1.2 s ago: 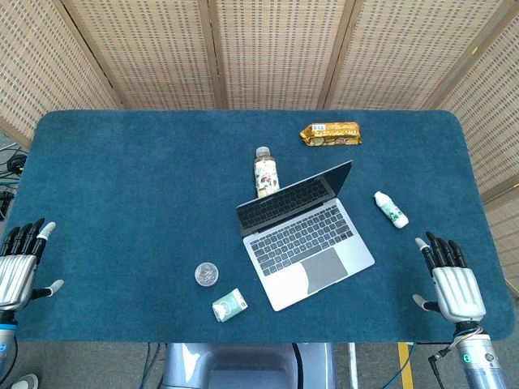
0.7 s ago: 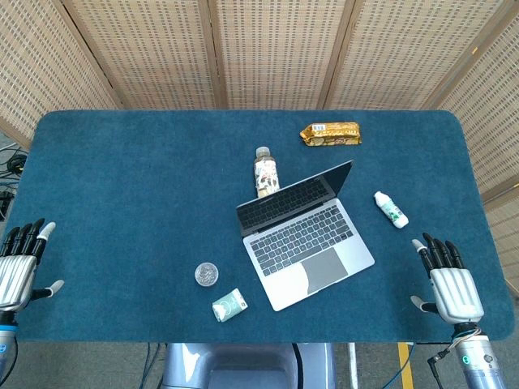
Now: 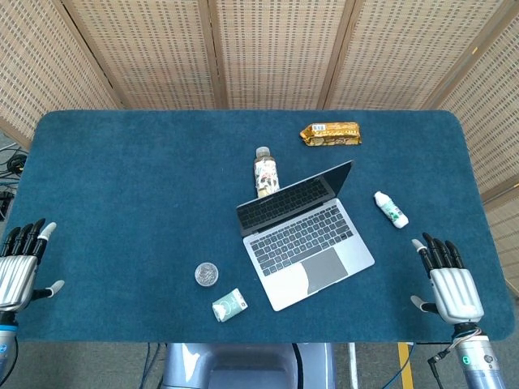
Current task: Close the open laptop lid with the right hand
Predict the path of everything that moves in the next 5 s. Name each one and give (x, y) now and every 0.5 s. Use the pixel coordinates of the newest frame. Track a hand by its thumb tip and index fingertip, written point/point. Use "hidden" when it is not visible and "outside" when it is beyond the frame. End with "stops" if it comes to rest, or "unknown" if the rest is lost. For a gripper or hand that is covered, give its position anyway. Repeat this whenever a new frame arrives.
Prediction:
left robot hand: (63, 281)/(54, 224) (63, 282)/(55, 224) (64, 282)/(56, 224) (64, 281)/(56, 223) (65, 281)/(57, 223) (66, 281)/(58, 224) (68, 282)/(61, 225) (69, 284)/(64, 226) (72, 285)/(67, 227) stops
right robot hand: (412, 297)/(413, 241) (400, 281)/(399, 228) (373, 255)/(362, 208) (338, 236)/(319, 197) (314, 226)/(294, 191) (298, 217)/(280, 183) (292, 215)/(274, 185) (284, 216)/(265, 186) (285, 215)/(269, 187) (288, 215)/(272, 188) (291, 216)/(277, 188)

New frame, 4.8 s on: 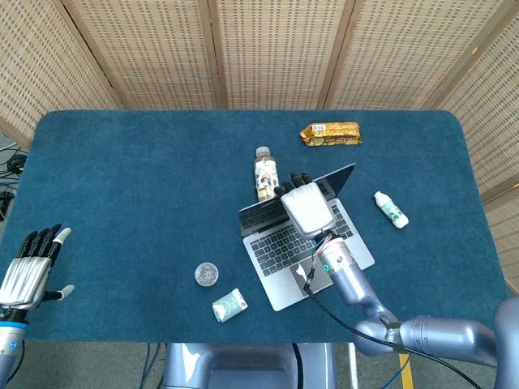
silver laptop: (306, 238) (307, 240) (308, 245) (309, 249) (310, 251) stops
left robot hand: (73, 286)/(70, 229) (75, 287)/(71, 230) (76, 288)/(75, 231) (78, 289)/(77, 232) (80, 290)/(80, 234) (81, 291)/(81, 234) (79, 290)/(78, 233) (77, 289)/(76, 231) (76, 288)/(74, 231) (75, 287)/(72, 229) (73, 284)/(68, 227)
right robot hand: (289, 216)/(275, 189) (294, 216)/(281, 188) (311, 224)/(296, 195) (324, 236)/(309, 204) (335, 254)/(320, 223) (335, 271)/(321, 245) (330, 282)/(318, 260) (330, 289)/(318, 272) (328, 295)/(317, 278) (337, 283)/(325, 262) (360, 275)/(351, 228)

